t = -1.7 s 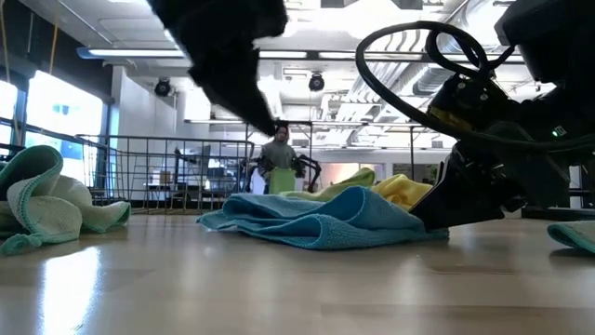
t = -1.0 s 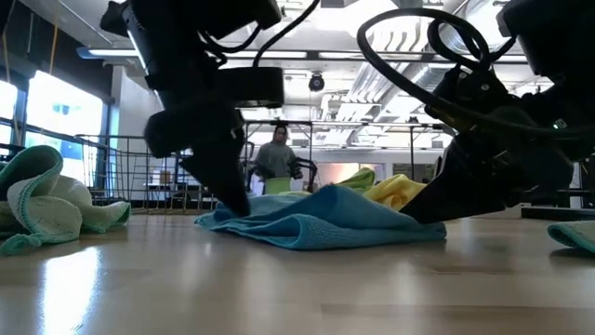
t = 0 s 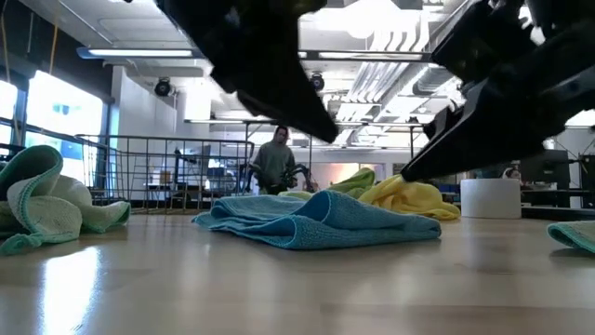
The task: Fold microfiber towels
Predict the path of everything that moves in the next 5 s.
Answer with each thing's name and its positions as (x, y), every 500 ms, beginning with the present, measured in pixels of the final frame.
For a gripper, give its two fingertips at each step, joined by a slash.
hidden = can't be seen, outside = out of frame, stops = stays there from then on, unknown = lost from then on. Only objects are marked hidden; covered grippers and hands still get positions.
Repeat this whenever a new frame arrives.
blue microfiber towel: (318, 221) (316, 225) (316, 228) (328, 230) (308, 227) (293, 222) (288, 221) (285, 221) (296, 224) (279, 224) (276, 224)
robot's left gripper: (334, 122)/(337, 117) (364, 182)/(376, 183) (342, 204)/(354, 201) (392, 218)/(414, 213) (400, 211)/(418, 206) (372, 200)/(383, 198) (347, 182)/(354, 178) (266, 213)/(265, 217) (303, 195)/(310, 187) (263, 216)/(261, 208) (306, 195)/(312, 184)
robot's right gripper: (411, 172)/(404, 175) (445, 171)/(435, 177) (400, 176)/(401, 187) (413, 221)/(414, 232) (396, 230)/(395, 233) (368, 210)/(367, 208) (406, 157)/(408, 173) (398, 206)/(419, 232) (373, 209)/(390, 226) (387, 192)/(386, 204) (388, 202)/(394, 213)

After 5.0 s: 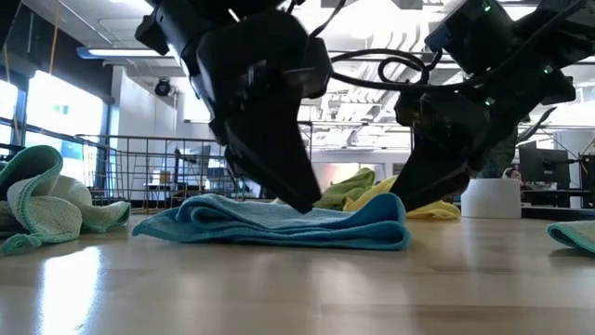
blue microfiber towel: (276, 224) (275, 224) (271, 224) (268, 224) (267, 224) (267, 223) (266, 223) (265, 223) (259, 223) (242, 223) (267, 223)
robot's left gripper: (306, 195)/(312, 184) (287, 208)/(286, 201) (265, 213)/(255, 202) (304, 198)/(306, 196) (241, 187)/(230, 174) (229, 193)/(224, 198) (243, 205)/(244, 199) (283, 187)/(282, 188) (231, 206)/(226, 210) (248, 202)/(246, 203) (198, 168)/(199, 169)
robot's right gripper: (388, 202)/(394, 213) (397, 205)/(397, 215) (364, 163)/(352, 160) (366, 157)/(362, 171) (374, 170)/(357, 165) (362, 147)/(361, 164) (362, 146)/(365, 167) (369, 133)/(376, 156) (330, 160)/(342, 187) (324, 234)/(338, 240) (351, 182)/(354, 187)

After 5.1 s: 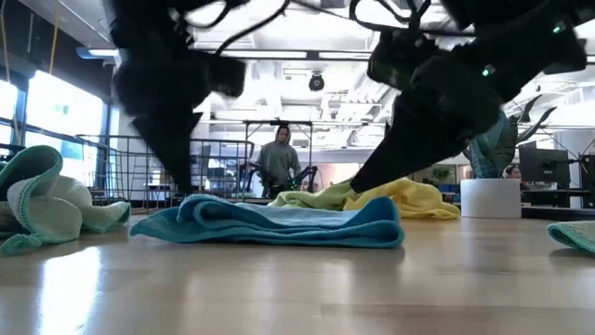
blue microfiber towel: (272, 223) (272, 223) (272, 223) (272, 223) (272, 223) (272, 223) (273, 222) (273, 222) (273, 219) (274, 204) (274, 189)
robot's left gripper: (181, 179)/(183, 182) (169, 194)/(176, 192) (188, 167)/(195, 152) (183, 172)/(191, 148) (175, 183)/(186, 158) (187, 218)/(200, 195) (193, 207)/(216, 166) (186, 223)/(221, 182) (196, 216)/(236, 174) (230, 227)/(252, 205) (228, 194)/(229, 193)
robot's right gripper: (351, 187)/(353, 189) (354, 212)/(356, 209) (319, 176)/(325, 182) stops

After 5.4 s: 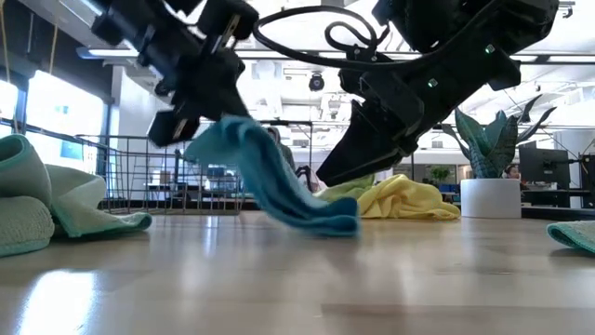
blue microfiber towel: (274, 177) (282, 111) (248, 115) (201, 155) (179, 179) (197, 168) (207, 158) (182, 175) (200, 172) (217, 169) (226, 163)
robot's left gripper: (252, 115)/(252, 115) (279, 54)/(279, 54) (241, 76)/(241, 76) (189, 112)/(189, 112) (146, 151)/(146, 151) (209, 117)/(209, 117) (187, 122)/(187, 122) (188, 125)/(188, 125) (207, 115)/(207, 115) (217, 132)/(217, 132) (246, 104)/(246, 104)

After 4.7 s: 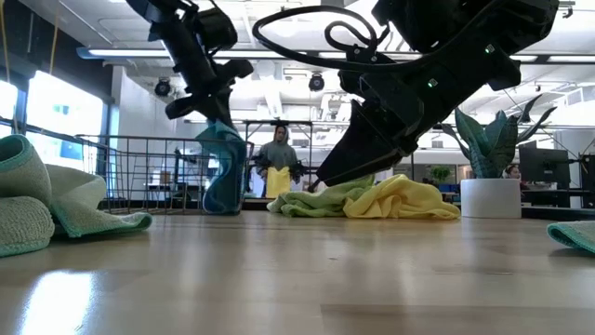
blue microfiber towel: (224, 167) (218, 164) (199, 166) (192, 176) (185, 186) (171, 187) (162, 189) (157, 195) stops
robot's left gripper: (229, 123)/(229, 123) (242, 101)/(242, 101) (197, 121)/(197, 121) (203, 126)/(203, 126) (176, 159)/(177, 159) (151, 153)/(152, 153) (150, 152)/(152, 153) (146, 148)/(154, 154) (157, 140)/(163, 146) (200, 101)/(206, 102) (97, 45)/(88, 34)
robot's right gripper: (318, 175)/(325, 182) (318, 175)/(325, 182) (318, 175)/(325, 182) (318, 175)/(325, 182) (318, 175)/(325, 182) (318, 175)/(325, 182) (318, 175)/(325, 182) (318, 175)/(325, 182) (318, 175)/(325, 182) (316, 173)/(323, 180) (303, 154)/(313, 166)

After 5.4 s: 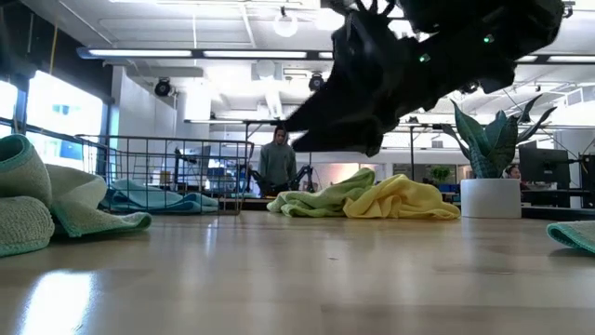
pale green towel with teal trim: (52, 200) (52, 200) (52, 200) (52, 200) (54, 200) (67, 198) (79, 196) (139, 187) (231, 172) (323, 159) (407, 154)
robot's left gripper: outside outside outside outside outside outside outside (4, 69)/outside (176, 71)/(172, 72) (237, 61)/(245, 65) (290, 33)/(305, 33)
robot's right gripper: (285, 124)/(292, 145) (263, 109)/(266, 134) (149, 180)/(167, 170) (70, 192)/(98, 184) (80, 207)/(107, 204) (90, 233)/(104, 230) (132, 226)/(132, 226) (262, 153)/(262, 153) (331, 94)/(331, 94) outside outside

